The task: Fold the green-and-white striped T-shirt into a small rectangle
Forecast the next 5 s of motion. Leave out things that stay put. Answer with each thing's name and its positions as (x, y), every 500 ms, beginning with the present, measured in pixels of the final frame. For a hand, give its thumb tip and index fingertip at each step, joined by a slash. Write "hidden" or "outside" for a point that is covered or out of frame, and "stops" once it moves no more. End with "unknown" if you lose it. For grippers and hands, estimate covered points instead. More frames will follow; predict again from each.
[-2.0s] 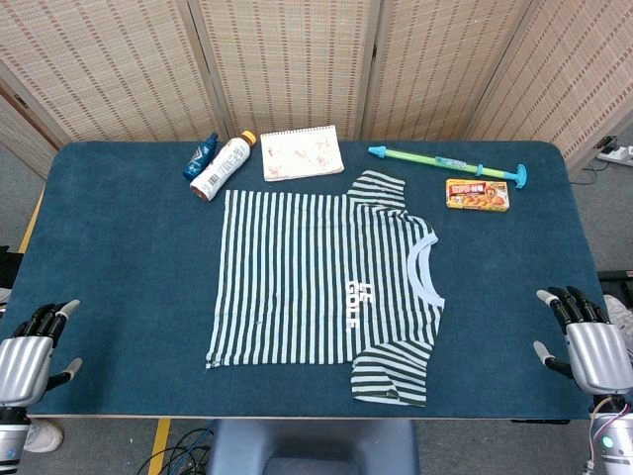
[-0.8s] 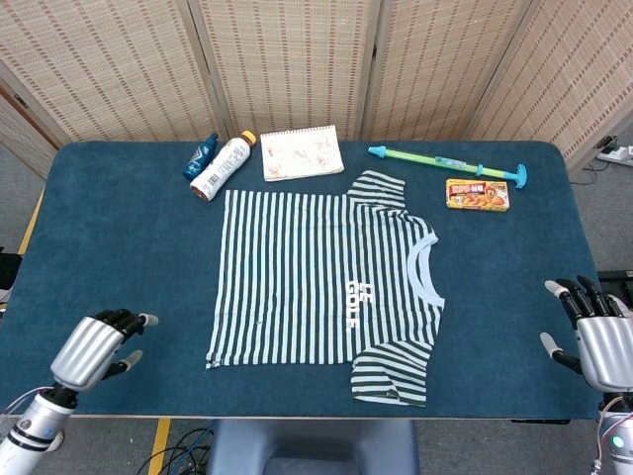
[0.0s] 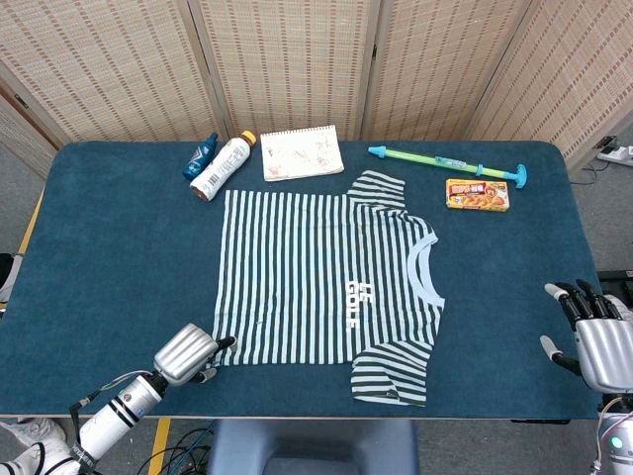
left robot hand: (215, 371)/(235, 347) (220, 370)/(239, 345) (225, 370)/(244, 346) (228, 366)/(244, 344) (233, 359)/(245, 345) (240, 352)/(247, 350) stops
right robot hand: (542, 337)/(546, 286) (541, 338)/(544, 287) (544, 340)/(549, 288) (546, 341)/(551, 289) (546, 341)/(551, 290) (540, 342)/(543, 291) (505, 348)/(499, 302) (455, 364)/(443, 333) (440, 365)/(427, 340) (430, 360)/(417, 337) (424, 356)/(411, 337)

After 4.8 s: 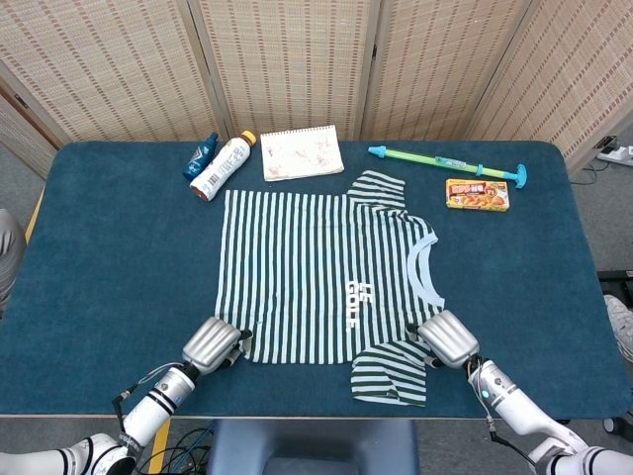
green-and-white striped T-shirt: (328, 284) (328, 284) (328, 284) (328, 285) (322, 299) (317, 321) (312, 343) (308, 359) (311, 344) (313, 329) (314, 323)
left robot hand: (243, 348)/(247, 351) (243, 348)/(247, 351) (243, 348)/(247, 351) (241, 351)/(246, 352) (228, 366)/(234, 367) (202, 391)/(208, 389) (179, 416)/(185, 412) (172, 432)/(179, 428) (188, 389)/(194, 386) (207, 337)/(212, 335) (216, 309)/(222, 307)
right robot hand: (426, 359)/(411, 336) (419, 352)/(409, 338) (415, 347)/(410, 340) (411, 351)/(407, 344) (413, 371)/(407, 360) (424, 400)/(417, 389) (432, 429)/(425, 417) (429, 447)/(421, 436) (425, 407)/(419, 395) (418, 357)/(413, 345) (413, 331)/(409, 320)

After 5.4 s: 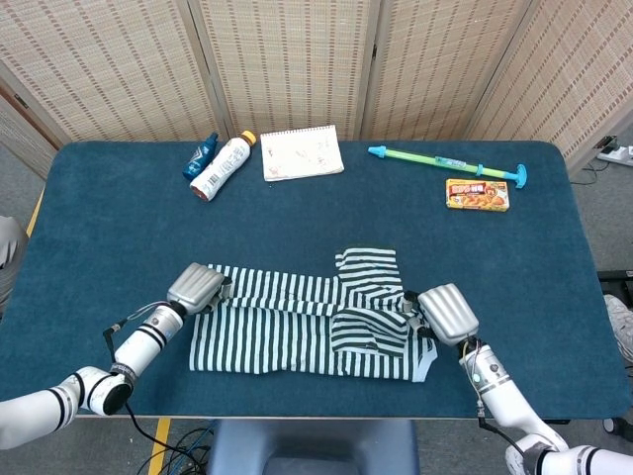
left robot hand: (222, 296)/(228, 294) (218, 292)/(225, 288) (213, 297)/(234, 263) (205, 293)/(224, 247) (194, 294)/(209, 245) (188, 302)/(202, 252) (186, 303)/(199, 253) (185, 303)/(198, 253) (181, 300)/(192, 249) (173, 306)/(182, 255) (166, 311)/(174, 260)
right robot hand: (411, 320)/(407, 310) (405, 315)/(401, 303) (407, 312)/(401, 298) (406, 305)/(393, 266) (406, 329)/(394, 302) (407, 348)/(397, 328) (400, 348)/(391, 332) (394, 343)/(388, 333) (395, 307)/(390, 297) (399, 269)/(395, 258) (396, 255)/(390, 237)

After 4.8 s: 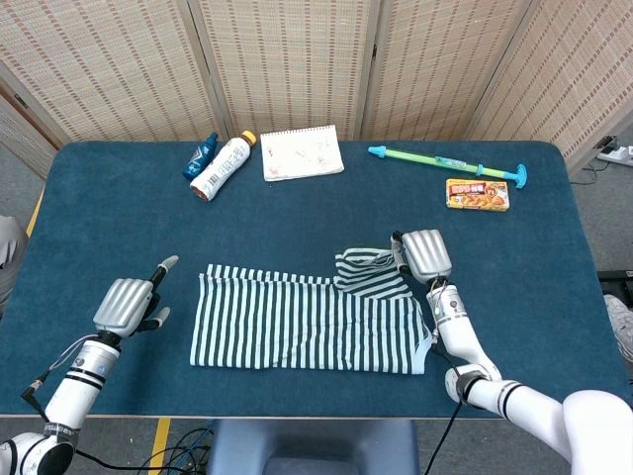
left robot hand: (168, 310)/(177, 258) (162, 313)/(170, 262) (161, 316)/(167, 265) (160, 318)/(166, 267) (159, 319)/(167, 268) (160, 320)/(167, 268) (156, 318)/(161, 266) (157, 319)/(163, 268) (157, 321)/(164, 269) (157, 319)/(165, 268) (160, 318)/(175, 282)
right robot hand: (398, 258)/(394, 246) (393, 250)/(384, 223) (381, 252)/(371, 225) (373, 256)/(364, 234) (371, 258)/(363, 241) (372, 257)/(367, 245) (370, 259)/(365, 247) (374, 283)/(369, 273) (375, 318)/(359, 296) (380, 329)/(360, 300) (407, 311)/(391, 285)

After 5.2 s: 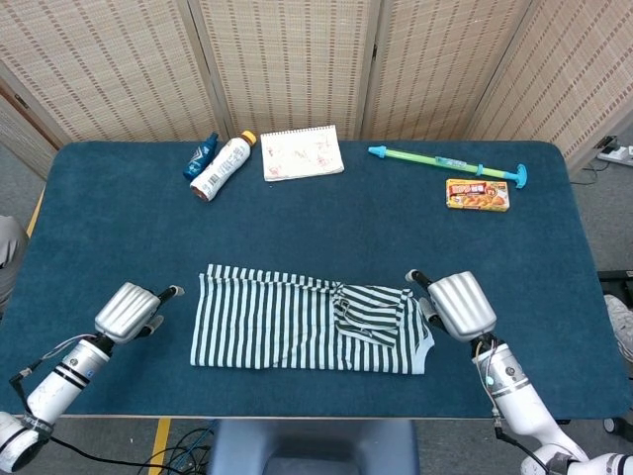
green-and-white striped T-shirt: (308, 323) (308, 323) (308, 323) (308, 323) (308, 323) (308, 323) (309, 323) (310, 322) (278, 320) (238, 319) (233, 317)
left robot hand: (162, 318)/(182, 292) (172, 321)/(197, 297) (185, 320)/(210, 298) (194, 319)/(218, 298) (201, 320)/(224, 299) (202, 323)/(224, 303) (216, 314)/(226, 309) (222, 311)/(229, 308) (183, 303)/(190, 300) (135, 294)/(140, 291) (149, 298)/(155, 295)
right robot hand: (422, 301)/(408, 277) (438, 304)/(425, 281) (443, 303)/(431, 280) (446, 303)/(434, 280) (448, 302)/(437, 279) (449, 301)/(438, 279) (448, 302)/(437, 281) (450, 302)/(439, 282) (444, 302)/(433, 282) (436, 302)/(424, 283) (447, 300)/(435, 280)

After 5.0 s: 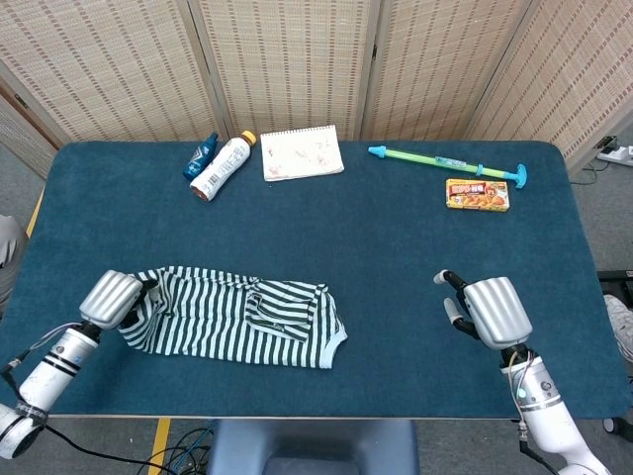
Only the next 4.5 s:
green-and-white striped T-shirt: (233, 317) (257, 318) (274, 319) (279, 319) stops
left robot hand: (149, 298)/(155, 295) (218, 301)/(225, 297) (265, 306)/(272, 302) (292, 312)/(299, 308) (309, 316)/(318, 310) (319, 316)/(334, 293) (321, 311)/(340, 268) (312, 301)/(331, 259) (318, 292)/(340, 243) (288, 290)/(311, 236)
right robot hand: (447, 300)/(435, 280) (464, 300)/(453, 280) (473, 299)/(463, 278) (479, 299)/(469, 278) (484, 298)/(474, 278) (487, 297)/(477, 277) (487, 297)/(477, 276) (490, 297)/(480, 275) (496, 297)/(488, 275) (502, 298)/(493, 276)

